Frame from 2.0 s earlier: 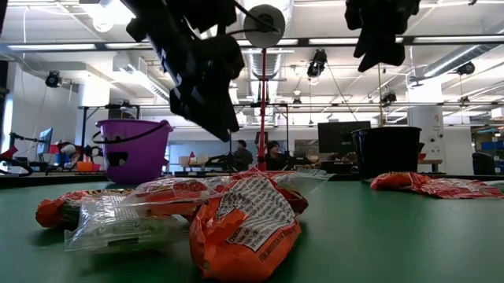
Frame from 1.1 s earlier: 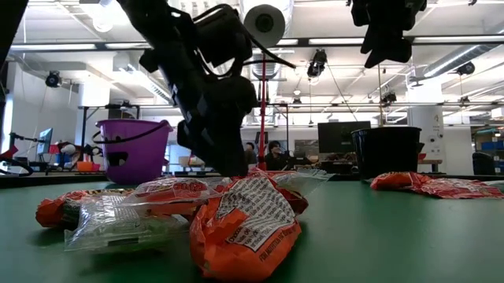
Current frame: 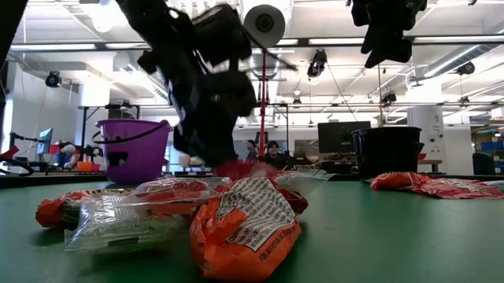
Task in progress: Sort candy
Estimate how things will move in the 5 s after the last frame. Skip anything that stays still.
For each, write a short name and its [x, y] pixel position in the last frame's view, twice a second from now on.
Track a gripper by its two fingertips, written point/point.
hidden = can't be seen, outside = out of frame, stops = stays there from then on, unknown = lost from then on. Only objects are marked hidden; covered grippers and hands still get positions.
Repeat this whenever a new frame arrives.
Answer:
small red candy packet: [243, 169] [227, 103] [167, 68] [155, 80] [143, 93] [133, 104] [135, 109] hidden hidden hidden hidden
robot's left gripper: [235, 176]/[235, 176] [210, 103]/[210, 103] [159, 71]/[159, 71] [132, 83]/[132, 83] [123, 91]/[123, 91] [129, 103]/[129, 103] [128, 106]/[130, 107] [130, 102]/[135, 104] [134, 84]/[139, 85] [142, 73]/[146, 74] [158, 72]/[160, 71]
robot's right gripper: [363, 55]/[366, 68] [363, 55]/[366, 68] [359, 65]/[363, 74] [341, 65]/[348, 69] [338, 47]/[348, 47] [357, 20]/[369, 17] [355, 25]/[367, 21] [342, 27]/[353, 27] [320, 39]/[329, 44] [302, 60]/[308, 69] [291, 88]/[293, 94]

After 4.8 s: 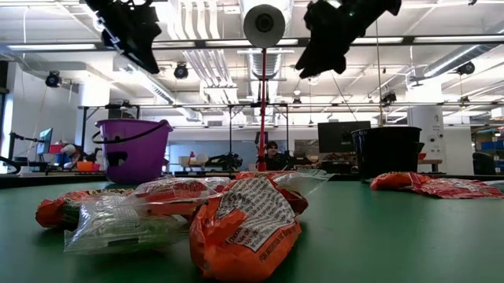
small clear-wrapped candy: hidden hidden hidden hidden hidden hidden [238, 96] [210, 35] stops
robot's left gripper: [155, 72]/[157, 72] [157, 72]/[160, 71] [157, 72]/[160, 71] [156, 72]/[158, 72] [156, 73]/[158, 72] [152, 75]/[154, 75] [160, 71]/[160, 69] [182, 51]/[180, 45] [198, 41]/[196, 34] [210, 41]/[206, 32] [211, 37]/[208, 29]
robot's right gripper: [295, 73]/[298, 80] [285, 120]/[287, 126] [285, 143]/[285, 149] [288, 170]/[289, 173] [295, 190]/[296, 191] [299, 186]/[299, 186] [241, 99]/[241, 100] [213, 44]/[213, 44] stops

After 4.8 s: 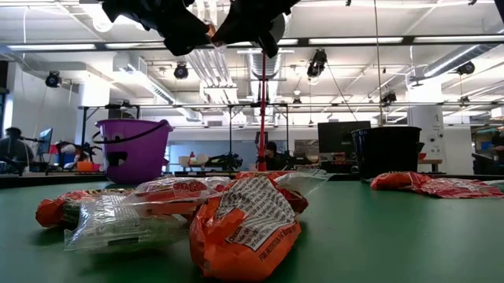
robot's left gripper: [211, 39]/[208, 30] [212, 32]/[211, 28] [213, 31]/[212, 31] [208, 35]/[208, 35] [157, 41]/[157, 41] outside outside outside outside outside [35, 25]/[21, 8]
robot's right gripper: [214, 45]/[214, 45] [214, 44]/[214, 44] [214, 44]/[214, 45] [210, 38]/[216, 48] [225, 34]/[232, 45] [236, 46]/[242, 56] [238, 48]/[244, 57] [238, 49]/[245, 58] [251, 59]/[258, 68] [292, 81]/[300, 87] [363, 117]/[366, 116]

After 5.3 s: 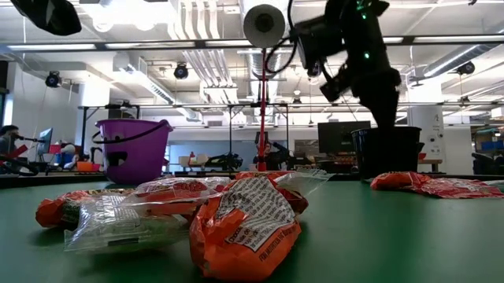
orange candy packet: [398, 181] [398, 181] [396, 182] [390, 169] [360, 118] [349, 89] [361, 91] [372, 93] [381, 102] [386, 112] hidden
robot's left gripper: [33, 19]/[19, 1] [33, 18]/[19, 0] [33, 18]/[19, 0] [34, 20]/[20, 2] [52, 29]/[41, 14] [123, 39]/[124, 39] [114, 11]/[121, 15] [95, 25]/[104, 29] [99, 44]/[107, 49] [100, 53]/[107, 57] [100, 55]/[106, 59]
robot's right gripper: [393, 140]/[392, 139] [406, 164]/[403, 165] [404, 188]/[401, 187] [403, 186]/[403, 186] [353, 116]/[353, 116] [337, 69]/[337, 69] [349, 75]/[349, 75] [363, 87]/[363, 87] [378, 108]/[379, 108] [381, 117]/[383, 117] [366, 114]/[373, 114]

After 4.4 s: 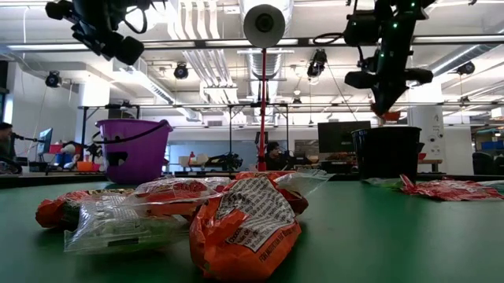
robot's left gripper: [101, 53]/[108, 57] [99, 54]/[105, 58] [115, 53]/[120, 56] [116, 47]/[122, 51] [116, 50]/[121, 53] [118, 49]/[123, 53] [113, 43]/[117, 46] [111, 41]/[115, 45] [111, 39]/[114, 43] [109, 35]/[113, 38] [111, 35]/[114, 38]
robot's right gripper: [381, 115]/[382, 115] [371, 115]/[378, 115] [336, 100]/[341, 103] [335, 91]/[338, 95] [375, 99]/[383, 103] [366, 109]/[371, 112] [366, 106]/[383, 112] [394, 126]/[418, 129] [414, 150]/[441, 149] [441, 175]/[469, 171] [466, 231]/[497, 224]

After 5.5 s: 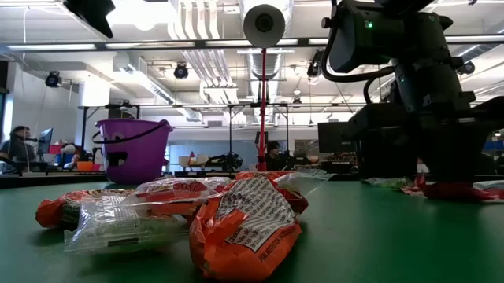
flat red candy packet: [454, 190] [459, 186] [443, 161] [393, 138] [328, 117] [279, 100] [253, 91] [224, 83] [195, 76] [199, 79] [202, 81]
robot's left gripper: [107, 33]/[111, 36] [105, 31]/[109, 34] [105, 31]/[109, 34] [113, 33]/[116, 35] [122, 35]/[124, 37] [136, 38]/[140, 39] [148, 55]/[154, 53] [150, 68]/[156, 65] [165, 73]/[169, 68] [180, 72]/[184, 66] [193, 72]/[197, 65]
robot's right gripper: [490, 237]/[492, 237] [471, 196]/[472, 195] [443, 161]/[443, 161] [390, 136]/[390, 136] [310, 112]/[310, 113] [280, 103]/[280, 103] [251, 93]/[251, 93] [208, 86]/[208, 86] [196, 75]/[196, 75] [201, 78]/[201, 78] [203, 80]/[203, 80]

